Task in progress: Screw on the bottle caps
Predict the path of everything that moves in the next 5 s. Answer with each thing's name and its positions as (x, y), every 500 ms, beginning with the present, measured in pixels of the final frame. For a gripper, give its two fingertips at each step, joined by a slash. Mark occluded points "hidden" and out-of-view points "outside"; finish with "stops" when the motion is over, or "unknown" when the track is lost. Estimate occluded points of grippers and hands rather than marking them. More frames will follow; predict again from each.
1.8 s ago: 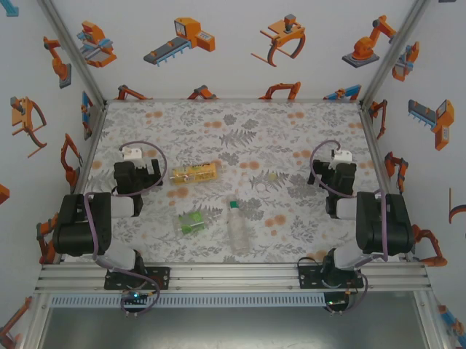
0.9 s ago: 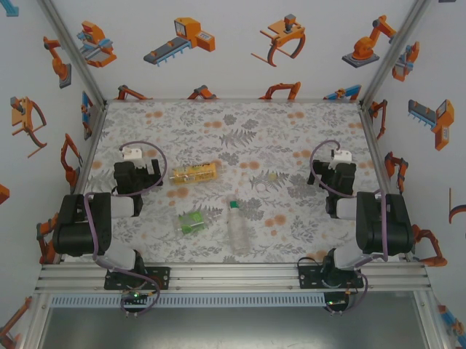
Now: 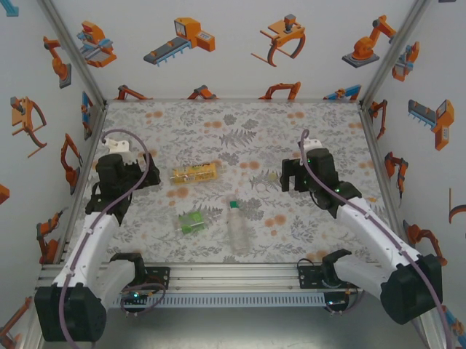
clear bottle with green and white label: (237, 226) (237, 226) (237, 226) (240, 226) (242, 226) (245, 215) (251, 189) (251, 175) (247, 169) (246, 164) (246, 164)
robot's left gripper: (135, 174)/(158, 171) (138, 178)/(161, 175) (134, 177)/(158, 173) (134, 177)/(158, 173) (140, 182)/(163, 179) (175, 179)/(195, 183) (226, 174)/(236, 191) (243, 170)/(245, 198) (257, 171)/(255, 204) (259, 175)/(258, 199) (259, 180)/(258, 197)
robot's right gripper: (283, 180)/(303, 178) (251, 204)/(268, 203) (228, 216)/(246, 213) (228, 223)/(245, 219) (231, 223)/(243, 221) (238, 213)/(250, 211) (247, 178)/(258, 176) (244, 175)/(249, 163) (239, 170)/(241, 155) stops

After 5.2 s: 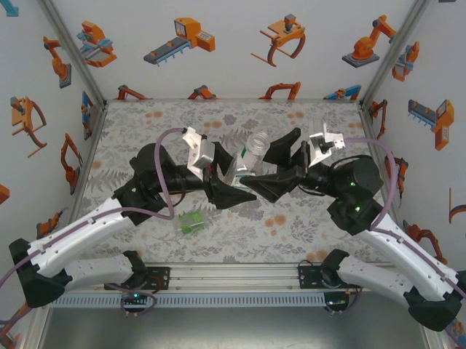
clear bottle with green and white label: (246, 164) (227, 165) (201, 167) (180, 169) (183, 170) (183, 170) (181, 171) (179, 170) (187, 167) (193, 166) (194, 165)
white bottle cap: hidden hidden (261, 188) (261, 188) (261, 188) (261, 188) (261, 188) (263, 191) (259, 208) (256, 223) (256, 223)
robot's left gripper: (256, 180)/(256, 197) (234, 177)/(237, 193) (208, 181)/(215, 194) (188, 184)/(197, 195) (189, 187)/(199, 197) (190, 188)/(199, 197) (190, 189)/(199, 198) (189, 187)/(198, 196) (198, 185)/(207, 193) stops
robot's right gripper: (241, 177)/(244, 156) (245, 176)/(255, 158) (244, 174)/(259, 167) (257, 178)/(269, 178) (254, 183)/(267, 184) (254, 187)/(268, 187) (255, 186)/(266, 186) (258, 187)/(266, 187) (251, 208)/(258, 207) (252, 221)/(260, 221) (251, 221)/(263, 221)

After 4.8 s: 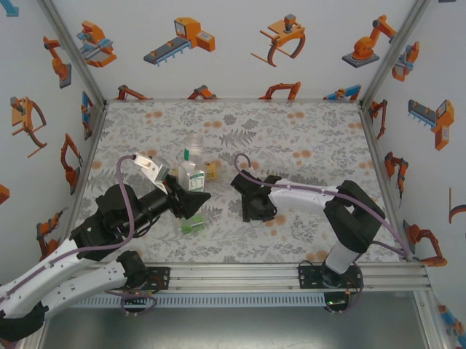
clear bottle with green and white label: (193, 166) (195, 165) (197, 164) (198, 164) (199, 164) (199, 163) (199, 163) (194, 162) (194, 162) (194, 163) (199, 173)
robot's right gripper: (251, 221)/(261, 221) (249, 218)/(261, 217) (249, 218)/(260, 218) (250, 221)/(260, 221) (249, 221)/(253, 221) (246, 215)/(249, 216) (255, 211)/(263, 214) (248, 207)/(257, 207) (250, 220)/(259, 219) stops

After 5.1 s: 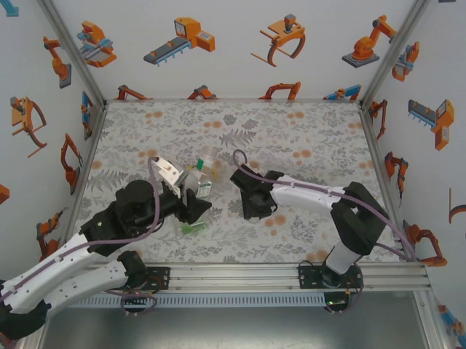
clear bottle with green and white label: (200, 176) (208, 196) (216, 208) (221, 211) (224, 213) (225, 215) (224, 216) stops
white bottle cap: (253, 219) (256, 214) (257, 209) (256, 207) (255, 208) (253, 209) (252, 211) (253, 212) (254, 213) (255, 214) (252, 212)
robot's left gripper: (202, 194)/(211, 203) (198, 211)/(204, 223) (202, 216)/(204, 230) (210, 213)/(210, 228) (213, 216)/(212, 231) (213, 218)/(212, 232) (213, 218)/(212, 233) (214, 224)/(213, 238) (214, 227)/(212, 241) (214, 233)/(211, 246) (215, 234)/(212, 247)
robot's right gripper: (250, 219)/(258, 218) (251, 211)/(259, 209) (254, 209)/(260, 203) (253, 214)/(255, 204) (250, 214)/(250, 204) (249, 218)/(249, 207) (249, 218)/(249, 208) (251, 221)/(250, 210) stops

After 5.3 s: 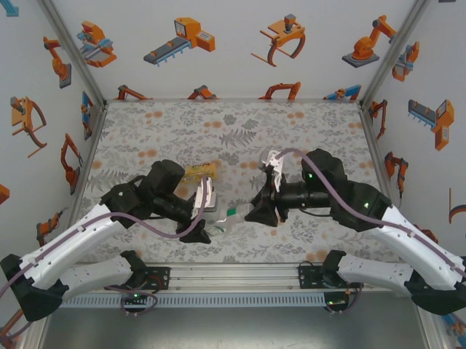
clear bottle with green and white label: (226, 217) (225, 210) (226, 206) (226, 208) (226, 212) (226, 213) (226, 211) (226, 208) stops
white bottle cap: (250, 210) (249, 203) (250, 198) (250, 201) (249, 205) (249, 205) (249, 204) (250, 201) stops
robot's left gripper: (214, 227)/(212, 240) (213, 217)/(213, 231) (220, 211)/(219, 225) (221, 213)/(220, 228) (220, 221)/(218, 235) (220, 221)/(218, 236) (220, 222)/(218, 236) (220, 223)/(218, 237) (219, 210)/(219, 224) (216, 203)/(217, 217) (221, 207)/(221, 221)
robot's right gripper: (245, 217)/(247, 208) (240, 203)/(246, 207) (239, 197)/(249, 202) (248, 199)/(259, 189) (249, 217)/(247, 194) (246, 218)/(243, 203) (246, 216)/(244, 201) (246, 213)/(245, 202) (244, 195)/(251, 195) (245, 189)/(251, 193) (251, 190)/(260, 184)

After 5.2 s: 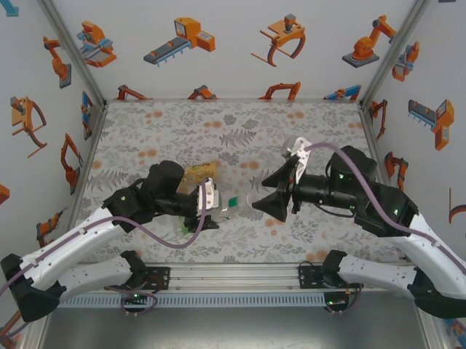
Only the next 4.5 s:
clear bottle with green and white label: (227, 207) (227, 208) (226, 209) (226, 210) (226, 209) (226, 206) (226, 206) (228, 206) (259, 182) (283, 143)
robot's left gripper: (220, 211)/(220, 226) (220, 215)/(219, 230) (220, 215)/(218, 230) (218, 216)/(217, 231) (218, 216)/(217, 231) (220, 212)/(220, 227) (221, 212)/(220, 227) (213, 199)/(216, 226) (198, 193)/(207, 218) (193, 195)/(209, 212)
robot's right gripper: (253, 202)/(259, 186) (249, 215)/(249, 194) (248, 211)/(247, 199) (245, 209)/(246, 199) (245, 209)/(246, 199) (240, 211)/(245, 195) (241, 206)/(243, 197) (241, 204)/(245, 196) (264, 171)/(271, 167) (284, 124)/(292, 124)

